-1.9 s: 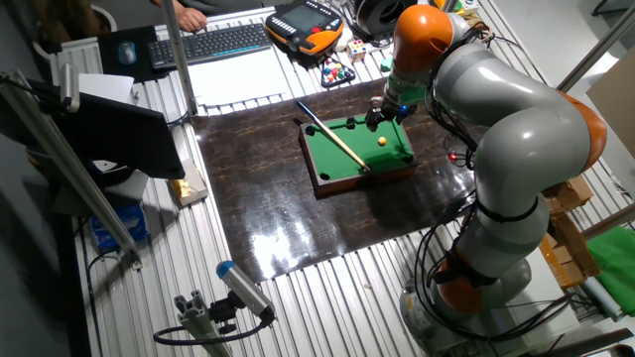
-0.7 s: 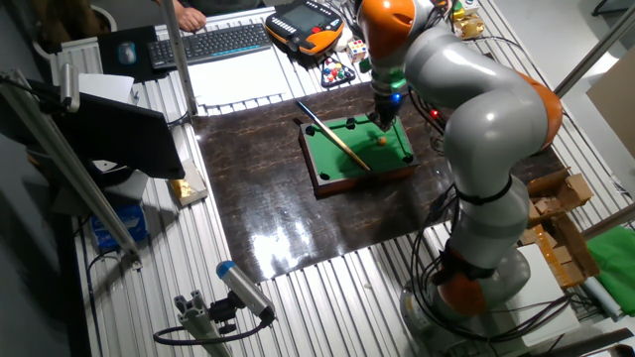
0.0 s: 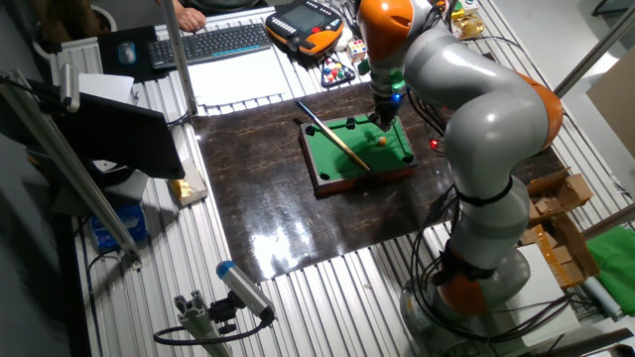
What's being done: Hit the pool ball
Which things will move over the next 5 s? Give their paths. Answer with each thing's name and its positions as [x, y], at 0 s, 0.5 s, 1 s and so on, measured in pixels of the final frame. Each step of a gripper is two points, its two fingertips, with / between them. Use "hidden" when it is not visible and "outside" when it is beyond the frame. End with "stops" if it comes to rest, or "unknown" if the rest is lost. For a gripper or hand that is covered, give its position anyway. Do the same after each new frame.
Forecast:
gripper: [383, 128]/[383, 128] [383, 128]/[383, 128] [383, 129]/[383, 129] [383, 129]/[383, 129] [367, 128]/[371, 126] [350, 133]/[357, 129] [345, 137]/[351, 134] [346, 137]/[352, 133] [346, 137]/[352, 132] [336, 136]/[346, 130] [328, 135]/[337, 128]

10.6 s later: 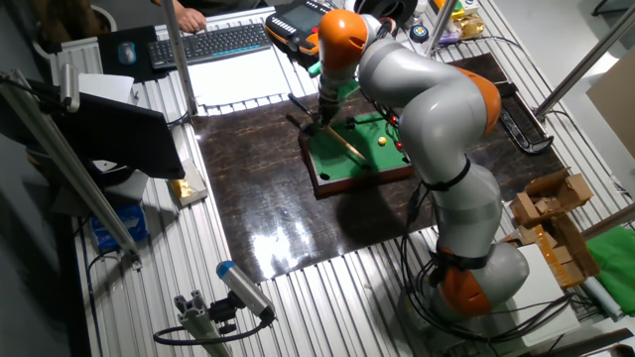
small wooden pool cue: [326, 127] [330, 121] [333, 119] [333, 120] [332, 121] [333, 121] [333, 122] [333, 122] [333, 122] [333, 119] [336, 108]
gripper: [321, 126]/[324, 124] [324, 121]/[327, 119] [327, 119]/[330, 117] [327, 119]/[330, 117] [326, 121]/[329, 119] [326, 121]/[329, 119] [326, 121]/[329, 119] [326, 121]/[329, 119] [326, 121]/[329, 119] [326, 121]/[329, 119] [330, 105]/[333, 103]

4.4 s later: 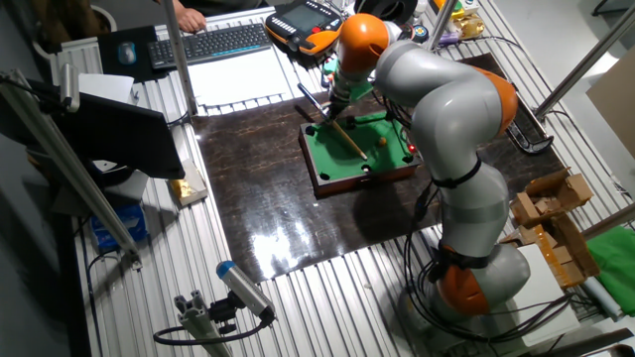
small wooden pool cue: [332, 121] [336, 110] [339, 100] [341, 95] [342, 95] [344, 96] [348, 101] [347, 106] [345, 109] [347, 115] [349, 122]
yellow pool ball: [382, 141] [382, 141] [382, 141] [382, 141] [382, 141] [382, 141] [389, 145] [394, 148] stops
gripper: [326, 121]/[329, 119] [329, 108]/[332, 106] [333, 98]/[337, 96] [334, 94]/[337, 92] [336, 94]/[339, 92] [337, 96]/[340, 93] [342, 103]/[345, 100] [341, 105]/[344, 103] [339, 109]/[342, 107] [340, 115]/[343, 112] [342, 121]/[345, 119]

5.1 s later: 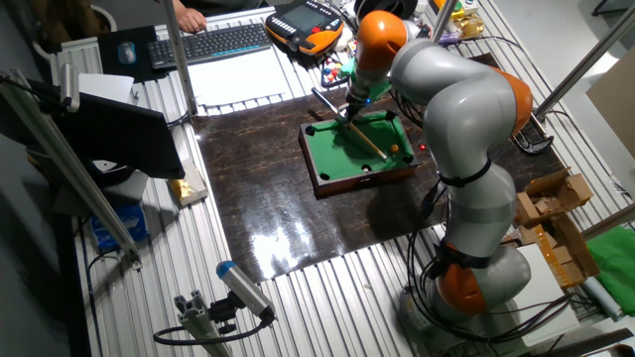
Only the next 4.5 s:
gripper: [342, 123]/[345, 121] [343, 125]/[346, 123] [342, 128]/[345, 125] [342, 128]/[346, 124] [343, 127]/[346, 124] [345, 127]/[348, 124] [343, 128]/[347, 124] [343, 128]/[346, 125] [343, 122]/[347, 120] [345, 110]/[345, 110]

